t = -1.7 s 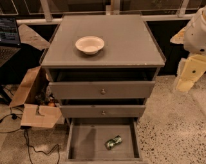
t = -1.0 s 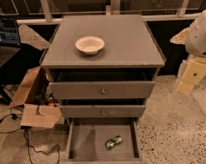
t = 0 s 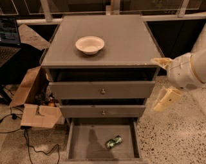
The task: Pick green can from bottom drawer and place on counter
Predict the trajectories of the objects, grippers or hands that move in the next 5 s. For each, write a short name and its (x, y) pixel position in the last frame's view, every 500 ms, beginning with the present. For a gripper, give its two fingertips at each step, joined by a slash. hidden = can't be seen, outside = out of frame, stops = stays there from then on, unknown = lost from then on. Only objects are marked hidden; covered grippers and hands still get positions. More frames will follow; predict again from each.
robot gripper: (151, 60)/(154, 111) (144, 67)/(147, 116) (134, 77)/(138, 124) (125, 90)/(127, 134) (120, 103)/(121, 143) (118, 114)/(117, 151) (117, 119)/(116, 154) (117, 123)/(114, 157) (117, 121)/(115, 156) (117, 120)/(117, 151) (115, 118)/(117, 147)

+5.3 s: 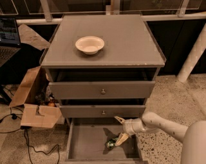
robot gripper: (115, 117)/(116, 145) (116, 122)/(115, 149) (116, 124)/(116, 150) (115, 125)/(117, 150) (113, 125)/(116, 149) (111, 129)/(114, 152) (110, 132)/(112, 152) (109, 135)/(112, 152) (108, 138)/(112, 153) (109, 140)/(113, 153) (109, 139)/(112, 151)

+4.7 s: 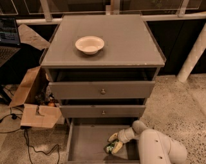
green can: (113, 146) (112, 144) (112, 142) (111, 140) (111, 138) (112, 136) (116, 135) (118, 133) (117, 133) (116, 131) (115, 128)
robot gripper: (109, 141)/(113, 153) (109, 139)/(112, 150) (108, 137)/(110, 146) (108, 135)/(110, 143) (109, 134)/(110, 142) (110, 131)/(112, 140) (114, 129)/(114, 138) (117, 127)/(116, 137) (115, 127)/(114, 136) (114, 124)/(113, 135) (113, 122)/(112, 134)

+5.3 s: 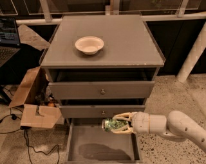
green can: (115, 125) (117, 120) (118, 118) (115, 105) (113, 92) (111, 75) (108, 51) (110, 49) (115, 41) (123, 40) (130, 48)
robot gripper: (113, 119)/(111, 131) (114, 113)/(112, 127) (115, 111)/(113, 125) (112, 98)/(110, 113) (110, 85)/(108, 102) (107, 68)/(105, 86) (105, 43)/(102, 62) (106, 41)/(102, 60) (111, 33)/(106, 51) (120, 33)/(114, 49) (129, 42)/(121, 56)

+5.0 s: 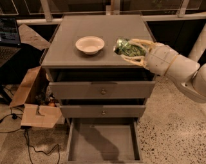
green can: (130, 48) (133, 49) (134, 45) (135, 42) (134, 42) (133, 43) (132, 44) (132, 48) (132, 50) (132, 48) (132, 48)
robot gripper: (129, 42)/(121, 56) (131, 43)/(124, 56) (131, 39)/(126, 52) (132, 37)/(126, 49) (131, 36)/(126, 49) (130, 37)/(125, 49) (129, 38)/(124, 50) (129, 42)/(124, 54) (129, 43)/(124, 55) (129, 41)/(124, 53) (136, 32)/(124, 59)

